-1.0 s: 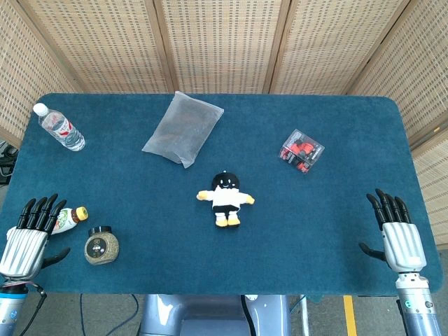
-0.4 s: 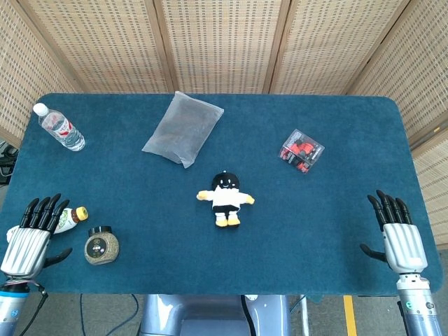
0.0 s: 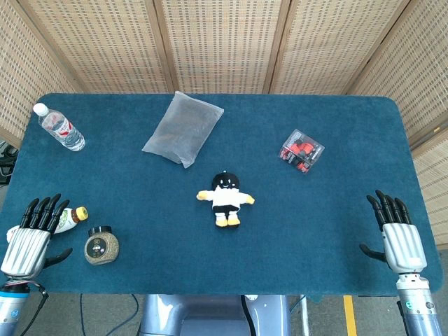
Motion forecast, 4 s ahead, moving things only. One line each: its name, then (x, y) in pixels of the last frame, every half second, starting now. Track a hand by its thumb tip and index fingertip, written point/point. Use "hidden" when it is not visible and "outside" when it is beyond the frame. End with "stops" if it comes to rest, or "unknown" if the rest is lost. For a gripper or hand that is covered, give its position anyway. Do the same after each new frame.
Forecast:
left robot hand: (72, 249)/(69, 200) (70, 247)/(66, 199) (67, 245)/(61, 196) (65, 242)/(59, 193) stops
right robot hand: (360, 244)/(367, 196) (339, 233)/(342, 190) (288, 217)/(283, 181) (243, 209)/(234, 178) (221, 205)/(214, 181) (210, 203)/(202, 182) (207, 203)/(200, 183) stops

